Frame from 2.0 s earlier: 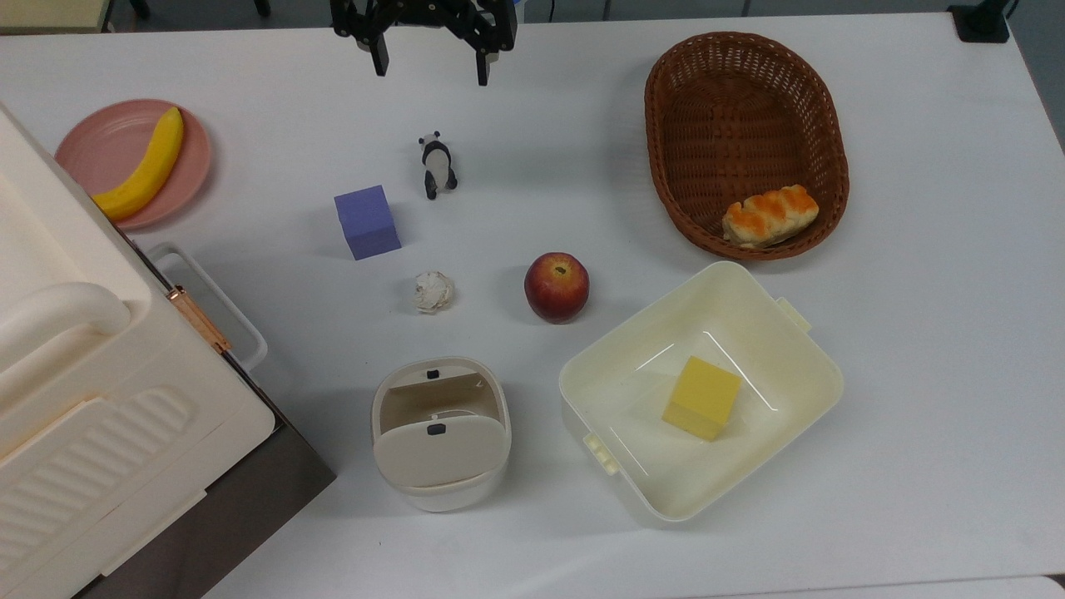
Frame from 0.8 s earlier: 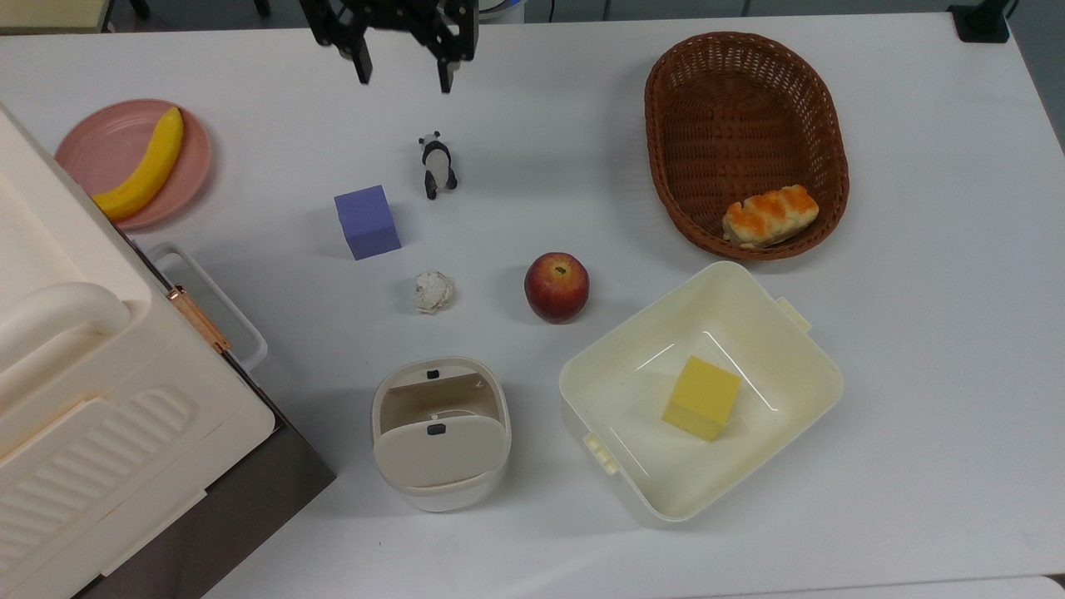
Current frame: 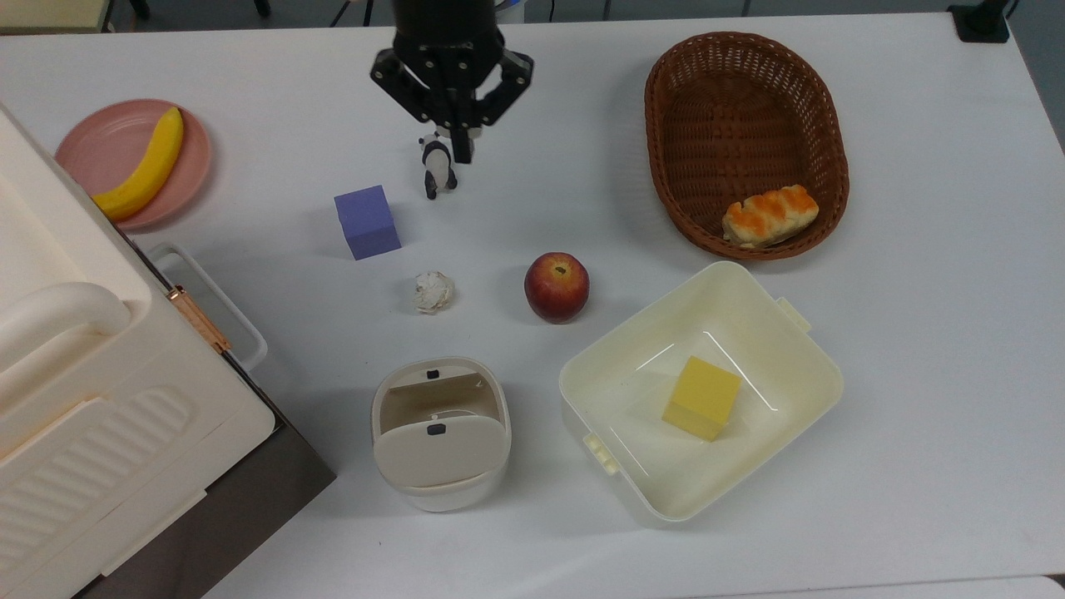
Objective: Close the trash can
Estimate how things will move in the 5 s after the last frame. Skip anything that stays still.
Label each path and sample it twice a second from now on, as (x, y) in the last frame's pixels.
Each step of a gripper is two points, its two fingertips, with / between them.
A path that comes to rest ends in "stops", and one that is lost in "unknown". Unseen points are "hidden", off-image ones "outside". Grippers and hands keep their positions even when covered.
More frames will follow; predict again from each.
gripper: (465, 159)/(466, 159) (460, 221)/(461, 221) (415, 323)/(416, 323) (391, 362)/(392, 362) (395, 388)/(396, 388) (406, 399)/(407, 399) (404, 411)/(405, 411) (429, 421)/(430, 421) (426, 429)/(427, 429) stops

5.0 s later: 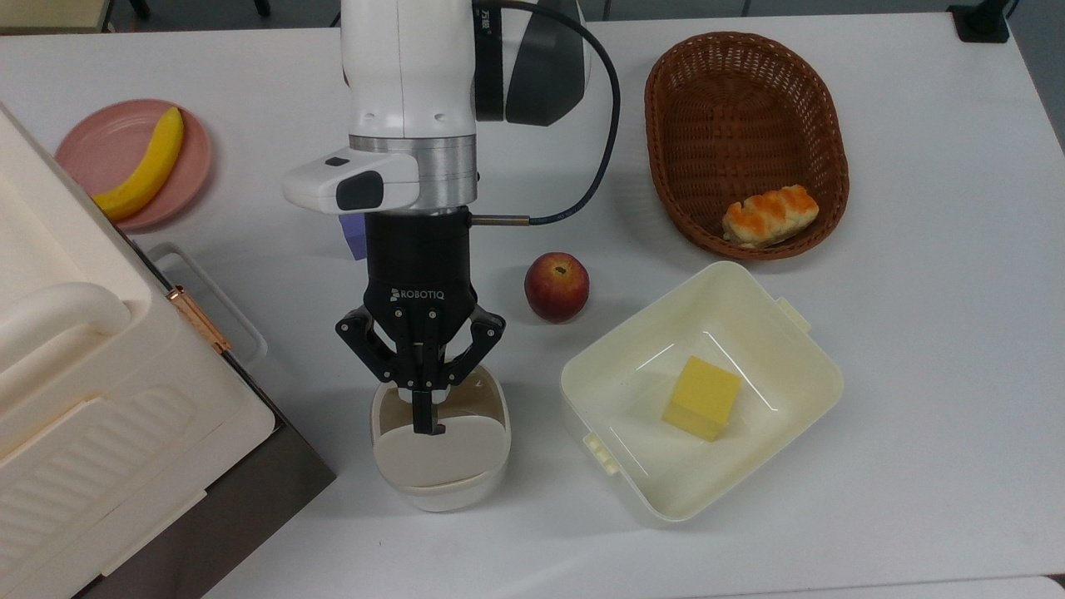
white trash can lid: (441, 453) (441, 453) (441, 453) (441, 453) (441, 452) (440, 447) (439, 440) (439, 432) (439, 429) stops
gripper: (426, 431)/(426, 431) (425, 430)/(426, 430) (420, 440)/(421, 440) (425, 447)/(426, 447) (424, 449)/(425, 449) (423, 446)/(423, 446) (425, 422)/(426, 422) (440, 413)/(441, 413) (441, 406)/(442, 406) (440, 391)/(441, 391) (439, 387)/(440, 387)

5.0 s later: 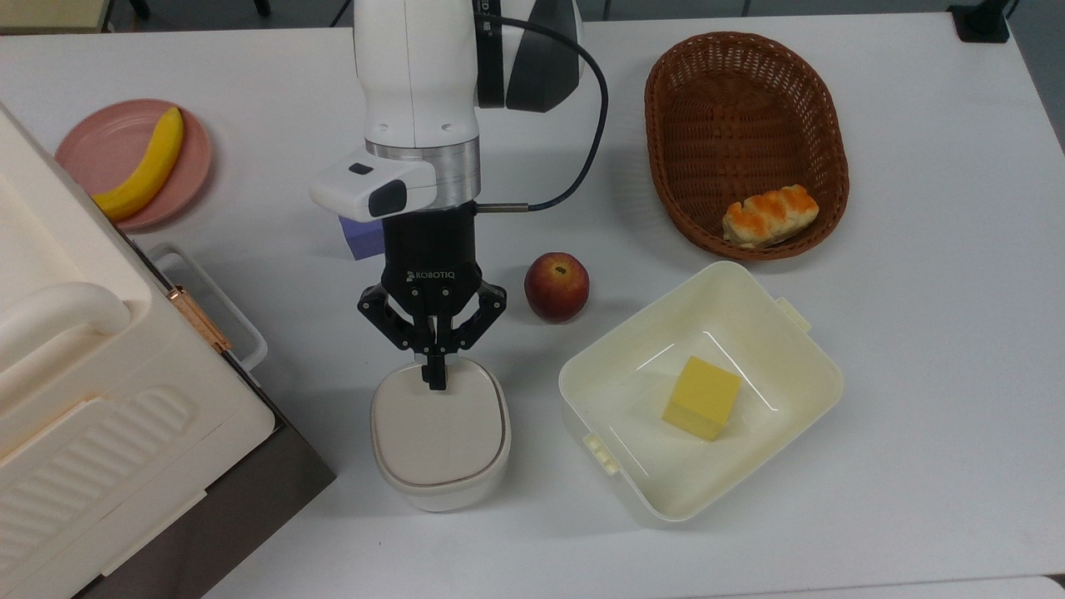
gripper: (439, 387)/(440, 387) (440, 386)/(440, 386) (440, 384)/(441, 384) (440, 382)/(441, 382) (440, 383)/(441, 383) (433, 340)/(434, 340) (434, 184)/(473, 181) (402, 91)/(494, 86) (377, 39)/(467, 54) stops

